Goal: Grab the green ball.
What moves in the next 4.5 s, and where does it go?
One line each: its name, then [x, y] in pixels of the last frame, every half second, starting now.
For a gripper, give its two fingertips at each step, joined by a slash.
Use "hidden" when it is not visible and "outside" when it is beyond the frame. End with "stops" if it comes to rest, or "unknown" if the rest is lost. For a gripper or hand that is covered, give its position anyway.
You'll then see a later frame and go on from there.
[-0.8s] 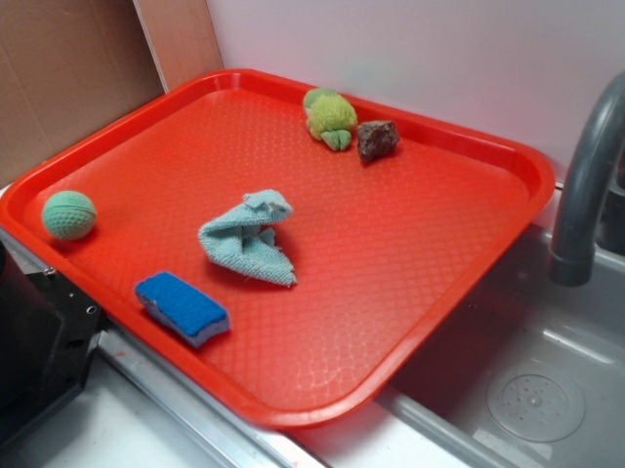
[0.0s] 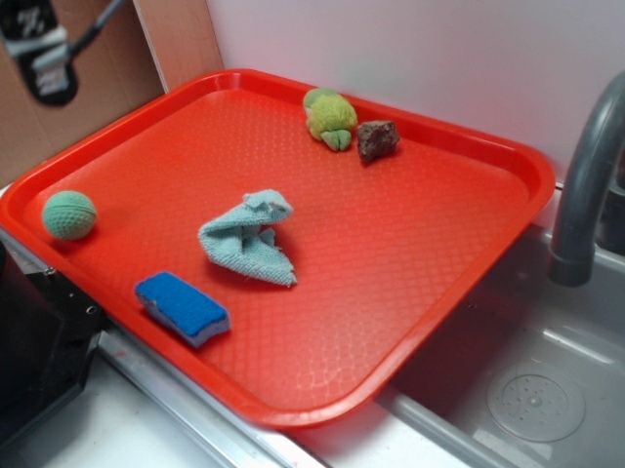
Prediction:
green ball: [69, 215] [69, 215] [69, 215] [69, 217] [70, 223] [73, 232] [73, 229] [58, 210] [20, 83] [34, 11]
robot's right gripper: [40, 64]/[69, 92] [15, 98]/[35, 133] [17, 98]/[37, 133] [48, 158]/[75, 181] [50, 176]/[79, 201] [65, 200]/[95, 226] [80, 228]/[109, 250] [75, 229]/[93, 243] [25, 89]/[42, 101] [22, 2]/[51, 5]

